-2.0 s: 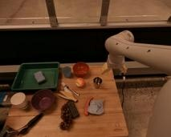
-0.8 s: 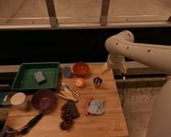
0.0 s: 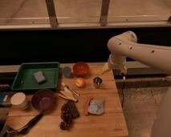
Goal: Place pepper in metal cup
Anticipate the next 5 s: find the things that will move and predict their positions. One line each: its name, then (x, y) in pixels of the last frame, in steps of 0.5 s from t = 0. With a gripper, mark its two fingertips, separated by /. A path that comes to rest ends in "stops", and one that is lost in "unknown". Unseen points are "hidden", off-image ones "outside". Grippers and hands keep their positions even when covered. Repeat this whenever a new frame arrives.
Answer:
robot's right gripper: (103, 74)/(122, 73) (103, 75)/(122, 73) (96, 84)/(114, 83) (85, 89)/(102, 87) (83, 90)/(100, 88) (81, 93)/(97, 91) (80, 96)/(97, 94) (79, 98)/(94, 96) (78, 100)/(94, 99) stops

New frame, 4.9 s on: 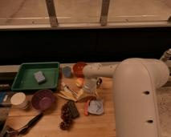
robot's right gripper: (78, 100)/(94, 99) (78, 100)/(94, 99) (78, 100)/(94, 99) (78, 100)/(94, 99) (78, 100)/(94, 99) (78, 100)/(94, 99) (78, 100)/(94, 99) (78, 100)/(94, 99) (78, 100)/(94, 99) (78, 100)/(94, 99) (82, 101)/(90, 100)

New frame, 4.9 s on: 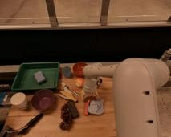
red chili pepper: (87, 106) (83, 108) (78, 109) (73, 111) (79, 99) (83, 90) (86, 87) (92, 78) (95, 72) (96, 72) (98, 73)
grey cloth: (96, 107) (98, 106) (100, 105) (103, 104) stops
robot's right gripper: (81, 101)/(91, 100) (86, 100)/(87, 99) (79, 101)/(80, 100) (66, 104)/(67, 104) (67, 97)/(68, 96) (75, 82)/(76, 82) (77, 81)/(78, 80) (84, 70)/(85, 70) (89, 63)/(90, 63) (90, 63)/(91, 63) (93, 65)/(94, 65)

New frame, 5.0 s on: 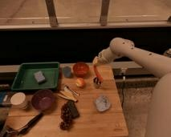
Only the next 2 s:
robot's right gripper: (93, 65)/(94, 65) (92, 66)/(93, 66) (92, 66)/(92, 66) (90, 67)/(95, 68) (88, 67)/(99, 69)

